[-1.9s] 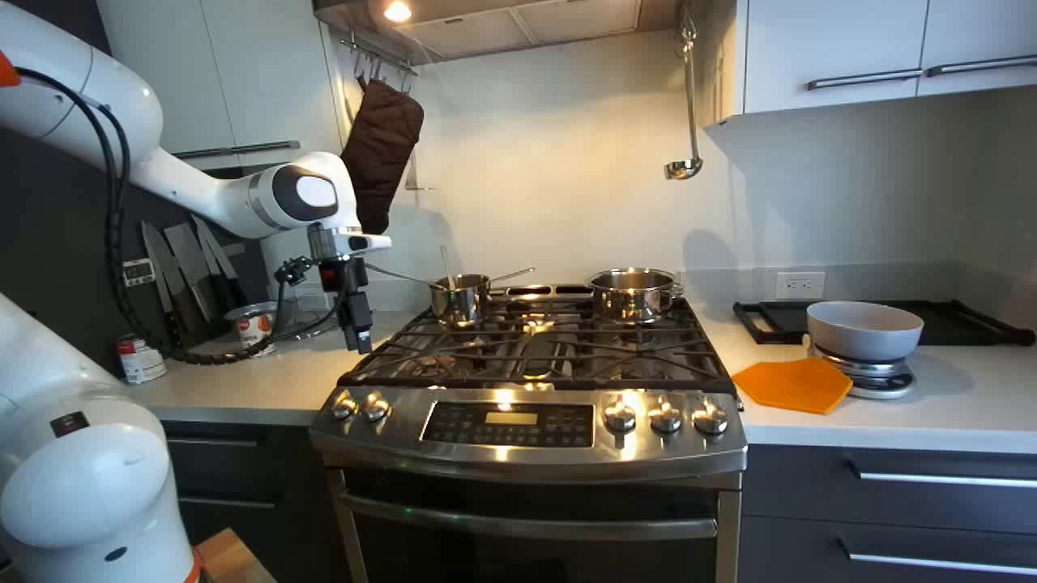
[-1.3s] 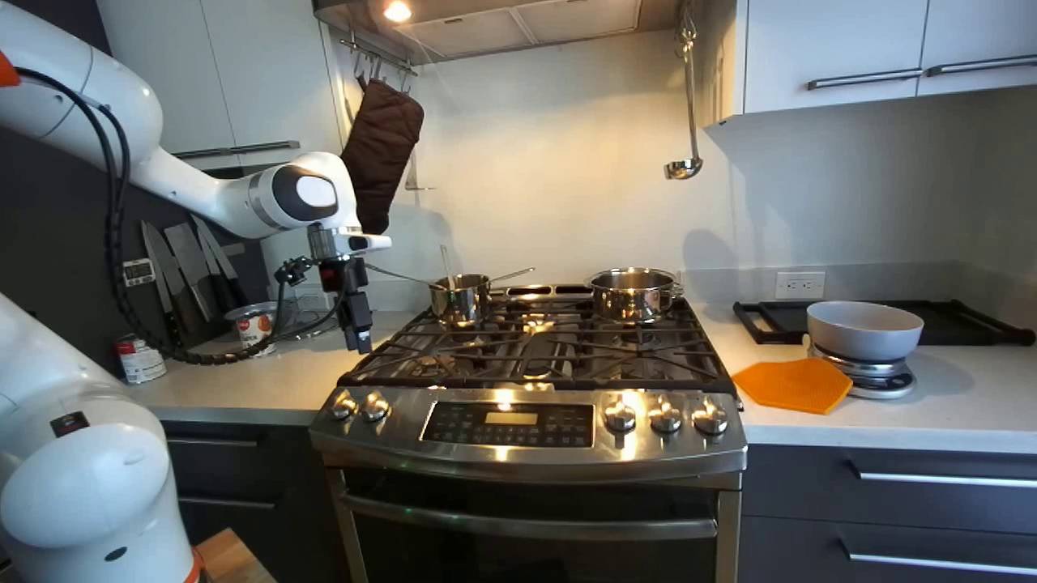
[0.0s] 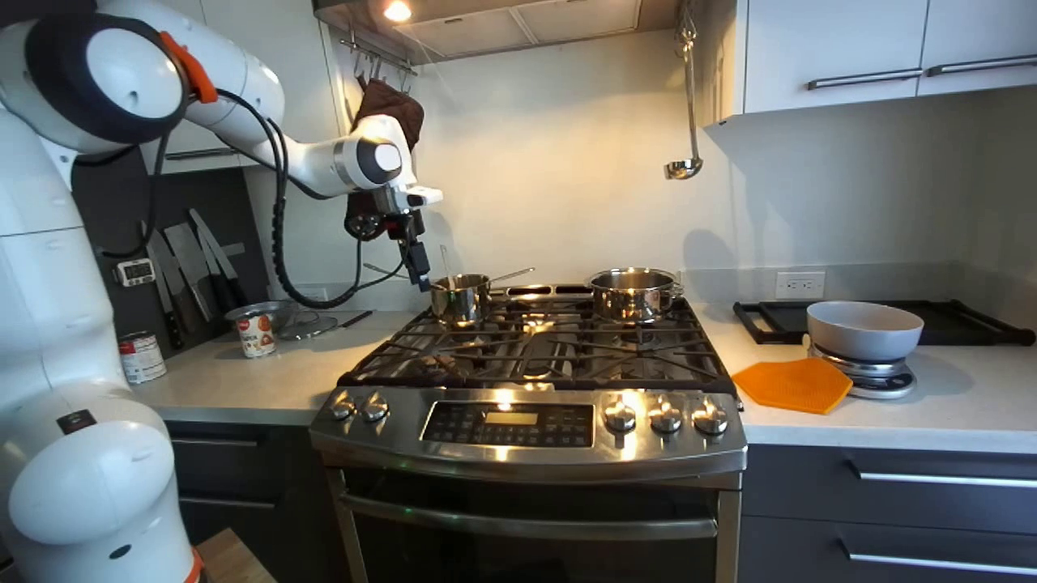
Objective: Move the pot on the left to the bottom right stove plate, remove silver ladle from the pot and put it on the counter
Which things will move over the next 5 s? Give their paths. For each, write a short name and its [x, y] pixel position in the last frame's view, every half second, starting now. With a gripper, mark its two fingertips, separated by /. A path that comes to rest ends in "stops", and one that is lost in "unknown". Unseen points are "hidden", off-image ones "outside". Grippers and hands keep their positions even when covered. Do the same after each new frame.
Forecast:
gripper: [427, 292]/[418, 286] [449, 278]/[439, 269] [451, 278]/[441, 268] [452, 277]/[441, 267] [459, 280]/[448, 269] [467, 292]/[456, 280] [467, 301]/[462, 295] [467, 304]/[464, 299] stops

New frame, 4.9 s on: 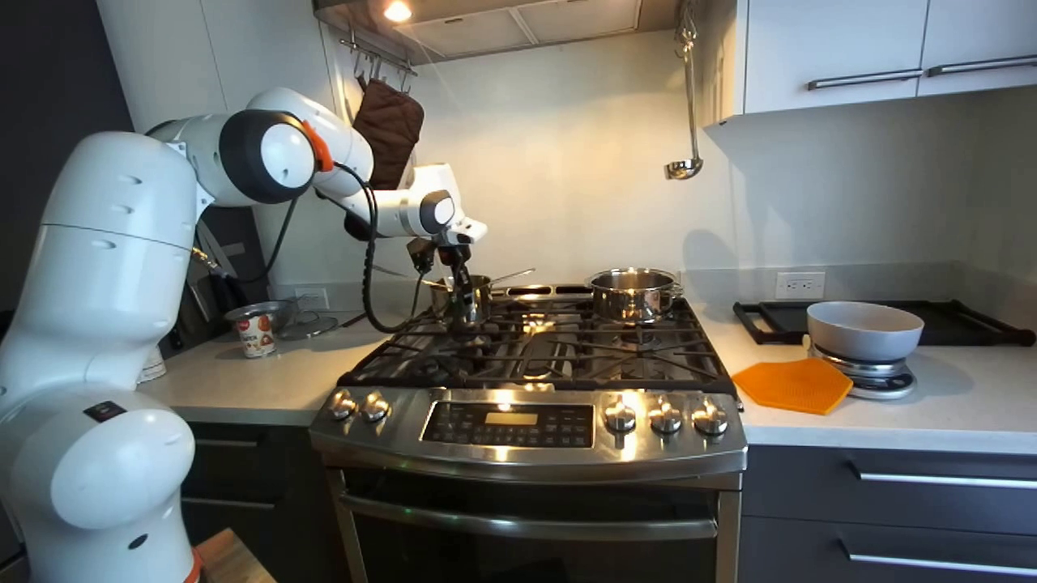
small steel saucepan: [462, 301] [468, 303] [480, 302] [493, 301] [518, 301] [548, 306] [580, 309] [604, 308] [622, 315] [632, 324] [638, 328]
silver ladle: [426, 283] [432, 283] [442, 282] [453, 280] [476, 279] [503, 282] [533, 283] [557, 282] [576, 288] [587, 294] [592, 296]
gripper: [470, 304]/[469, 303] [474, 306]/[474, 305] [483, 303]/[482, 302] [496, 306]/[496, 305] [518, 308]/[518, 307] [546, 316]/[546, 314] [574, 322]/[575, 320] [600, 321]/[600, 319] [619, 327]/[619, 326] [628, 338]/[628, 336] [632, 340]/[632, 338]

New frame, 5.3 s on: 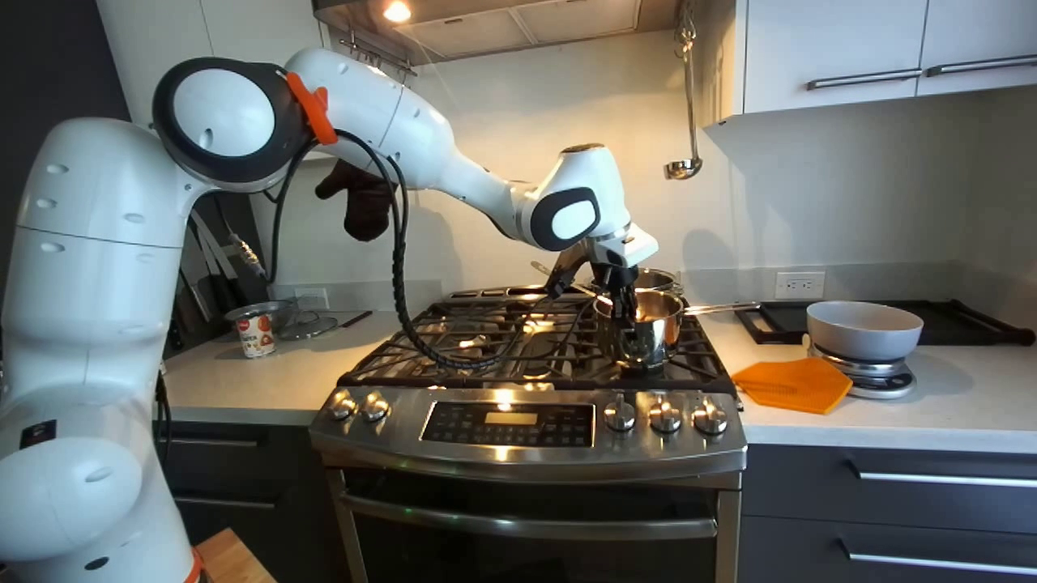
silver ladle: [595, 296] [596, 299] [596, 298] [596, 298] [598, 300] [598, 300] [599, 300] [599, 300] [599, 297] [596, 289] [582, 270]
gripper: [635, 340]/[635, 338] [637, 336]/[638, 331] [641, 318]/[643, 297] [619, 290]/[622, 262] [575, 275]/[581, 249] [570, 295]/[579, 270] [569, 306]/[581, 283] [573, 305]/[579, 293] [575, 298]/[577, 295] [571, 290]/[572, 289] [548, 271]/[549, 270]

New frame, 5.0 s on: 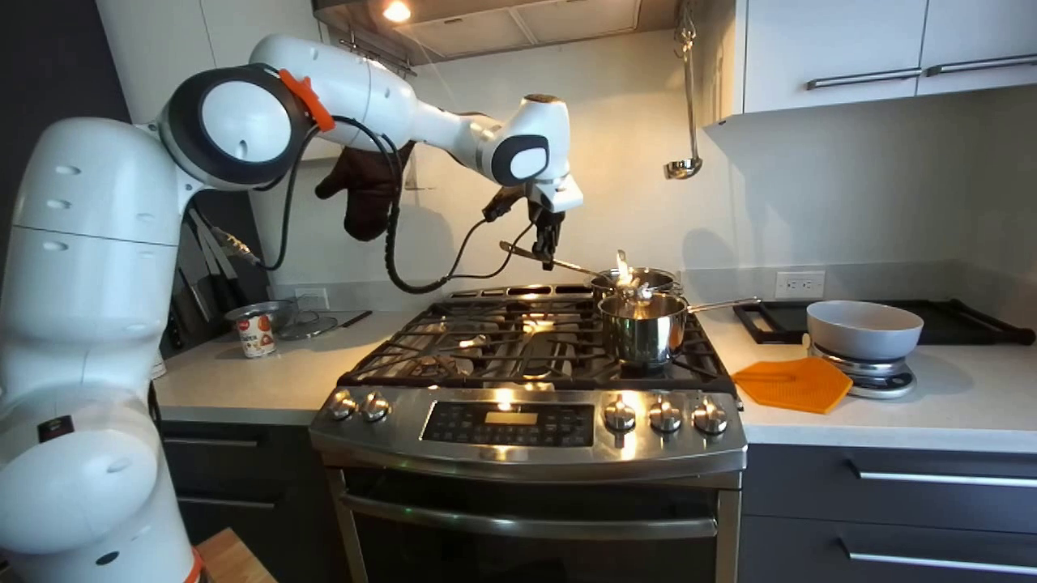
silver ladle: [582, 270] [509, 240] [429, 252] [390, 261] [379, 266] [348, 293] [326, 319] [321, 334] [316, 350] stops
gripper: [548, 271]/[549, 270] [480, 249]/[481, 248] [397, 261]/[397, 260] [362, 275]/[361, 274] [359, 275]/[358, 274] [326, 299]/[325, 297] [299, 324]/[298, 322] [295, 349]/[294, 347] [299, 361]/[298, 360] [304, 365]/[295, 355] [314, 370]/[292, 345]

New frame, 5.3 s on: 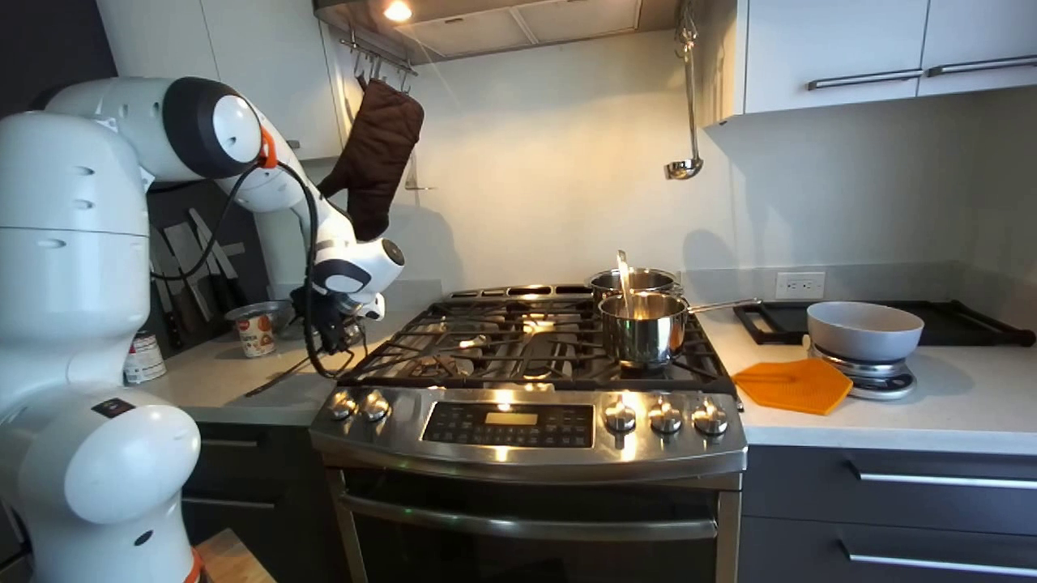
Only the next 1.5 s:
gripper: [315, 355]/[292, 327] [291, 314]/[269, 287] [278, 290]/[251, 275] [303, 271]/[275, 271]

